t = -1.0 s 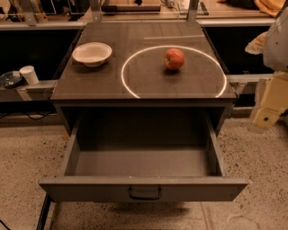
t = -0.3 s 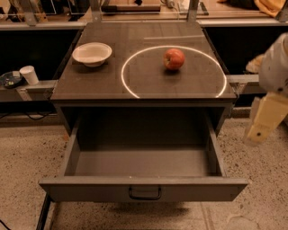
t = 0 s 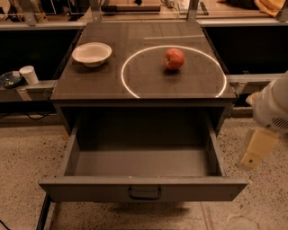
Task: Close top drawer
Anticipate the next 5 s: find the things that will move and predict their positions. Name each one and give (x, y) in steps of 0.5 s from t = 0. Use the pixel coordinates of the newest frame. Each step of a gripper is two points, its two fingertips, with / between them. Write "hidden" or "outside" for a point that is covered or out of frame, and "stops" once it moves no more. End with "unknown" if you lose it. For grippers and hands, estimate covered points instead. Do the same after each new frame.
gray drawer with black handle: (144, 155) (144, 155) (144, 155) (144, 155) (144, 155) (144, 155) (144, 154) (144, 153) (144, 151) (143, 147) (143, 142)
robot gripper with yellow fingers: (247, 101)/(243, 168) (236, 143)/(231, 187) (221, 164)/(221, 184) (214, 173)/(215, 182) (209, 178)/(208, 189) (203, 183)/(202, 197) (199, 186)/(198, 200) (196, 188)/(195, 201) (193, 187)/(191, 201) (190, 181)/(189, 197) (188, 174)/(187, 193)

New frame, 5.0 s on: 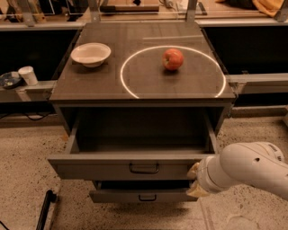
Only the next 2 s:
gray drawer with black handle: (143, 142) (144, 134) (144, 126) stops
robot gripper with yellow fingers: (188, 174)/(187, 193) (188, 161)/(188, 192) (188, 148)/(188, 192) (186, 147)/(186, 176) (185, 139)/(186, 177)

